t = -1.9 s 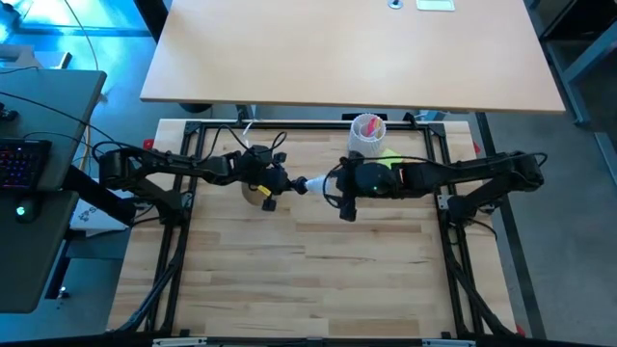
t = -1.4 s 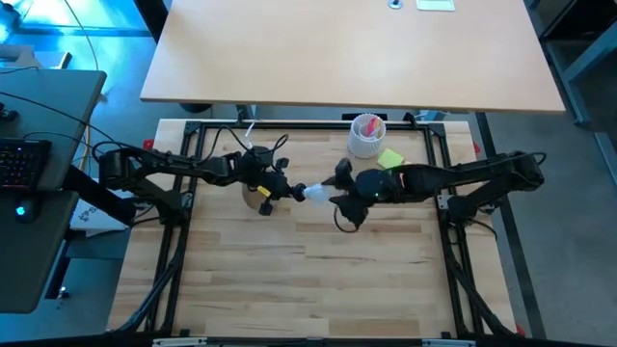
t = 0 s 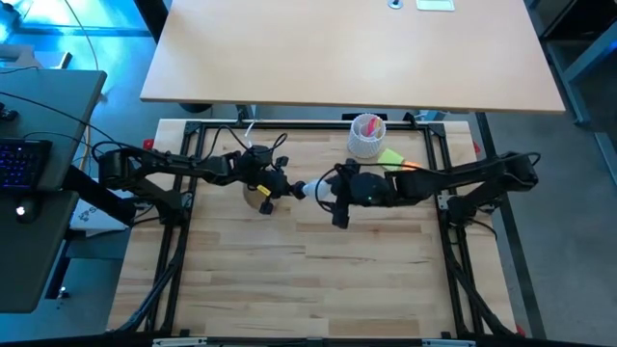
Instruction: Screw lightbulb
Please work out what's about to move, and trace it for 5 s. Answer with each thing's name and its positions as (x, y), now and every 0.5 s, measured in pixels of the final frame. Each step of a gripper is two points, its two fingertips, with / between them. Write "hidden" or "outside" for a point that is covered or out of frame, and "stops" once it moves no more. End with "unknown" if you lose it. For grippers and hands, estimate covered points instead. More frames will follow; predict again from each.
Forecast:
lamp with round wooden base and black socket: (272, 191) (271, 191) (270, 191) (270, 191) (270, 191) (270, 191) (270, 196) (270, 196) (270, 194) (271, 191) (294, 176)
robot's left gripper: (298, 195)/(298, 196) (298, 195)/(298, 195) (296, 196)/(296, 197) (297, 196)/(297, 196) (297, 196)/(297, 196) (297, 195)/(297, 196) (297, 202)/(296, 202) (297, 204)/(296, 204) (296, 203)/(296, 203) (298, 195)/(297, 195) (314, 173)/(314, 174)
robot's right gripper: (318, 202)/(322, 184) (321, 196)/(326, 178) (318, 204)/(321, 186) (323, 205)/(326, 183) (317, 202)/(324, 181) (315, 200)/(320, 180) (323, 205)/(312, 196) (321, 211)/(313, 202) (319, 214)/(313, 197) (361, 226)/(365, 204) (382, 226)/(394, 209)

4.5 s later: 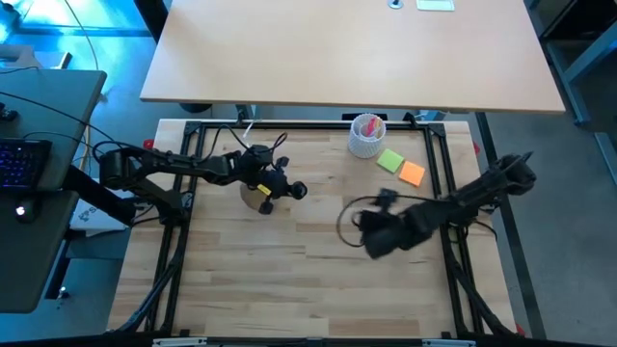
white light bulb: hidden hidden hidden hidden hidden hidden hidden hidden (413, 229) (377, 211) (354, 195)
lamp with round wooden base and black socket: (271, 191) (294, 176) (304, 165) (304, 160) (303, 169) (303, 173) (300, 168) (293, 161) stops
robot's left gripper: (298, 195)/(297, 195) (314, 173)/(314, 174) (322, 153)/(322, 154) (314, 139)/(314, 148) (311, 157)/(311, 169) (309, 156)/(309, 169) (305, 144)/(307, 158) (296, 137)/(299, 151) (296, 140)/(297, 154) stops
robot's right gripper: (361, 226)/(365, 204) (382, 226)/(394, 209) (386, 231)/(399, 215) (409, 250)/(419, 232) (424, 254)/(434, 236) (430, 255)/(438, 237) (433, 257)/(440, 238) (426, 250)/(433, 235) (413, 245)/(421, 231) (374, 226)/(381, 212) (352, 209)/(360, 195)

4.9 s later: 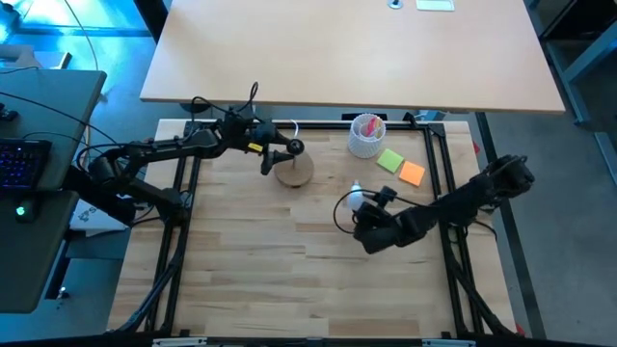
white light bulb: (356, 196) (347, 191) (341, 190) (340, 190) (341, 191) (342, 192) (349, 195) (356, 195) (351, 195) (343, 193) (343, 194)
robot's left gripper: (294, 144)/(294, 157) (280, 125)/(284, 142) (266, 135)/(272, 151) (271, 142)/(278, 157) (271, 141)/(278, 157) (271, 142)/(277, 158) (249, 146)/(252, 165) (244, 160)/(245, 177) (246, 170)/(248, 187) (247, 176)/(249, 194) (248, 185)/(252, 202)
robot's right gripper: (354, 210)/(362, 196) (347, 204)/(355, 190) (339, 203)/(345, 189) (339, 206)/(344, 192) (338, 203)/(345, 189) (340, 206)/(348, 190) (366, 208)/(369, 190) (383, 210)/(382, 193) stops

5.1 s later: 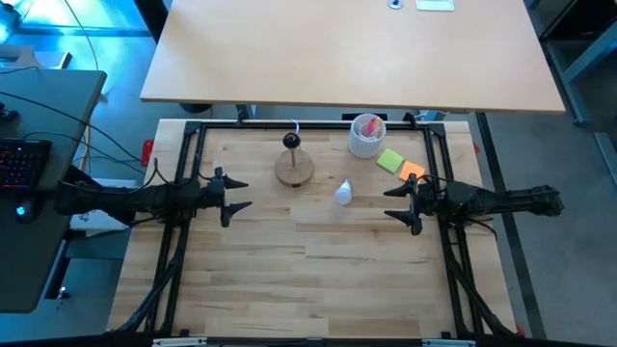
robot's left gripper: (249, 186)/(252, 202) (247, 185)/(249, 202) (240, 177)/(242, 194) stops

